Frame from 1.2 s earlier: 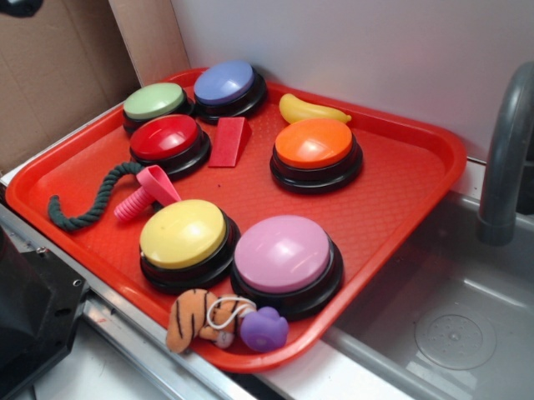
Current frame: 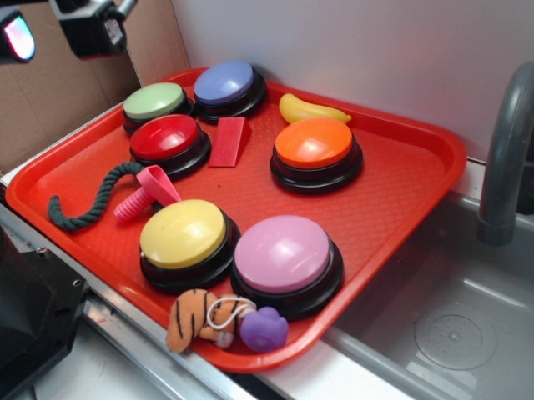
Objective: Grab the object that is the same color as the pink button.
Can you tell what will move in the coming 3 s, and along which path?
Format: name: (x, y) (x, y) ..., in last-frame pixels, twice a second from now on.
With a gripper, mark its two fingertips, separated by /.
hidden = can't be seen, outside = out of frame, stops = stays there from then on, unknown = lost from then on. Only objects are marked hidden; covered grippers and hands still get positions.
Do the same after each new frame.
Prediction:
pink plastic toy screw: (149, 193) (149, 193) (149, 193) (149, 193) (152, 194) (148, 189) (138, 143)
robot's right gripper: (35, 67)/(106, 60) (86, 126)/(157, 110) (111, 162)/(176, 142) (124, 191)/(186, 171) (138, 193)/(179, 179) (144, 189)/(171, 180) (131, 144)/(160, 140)

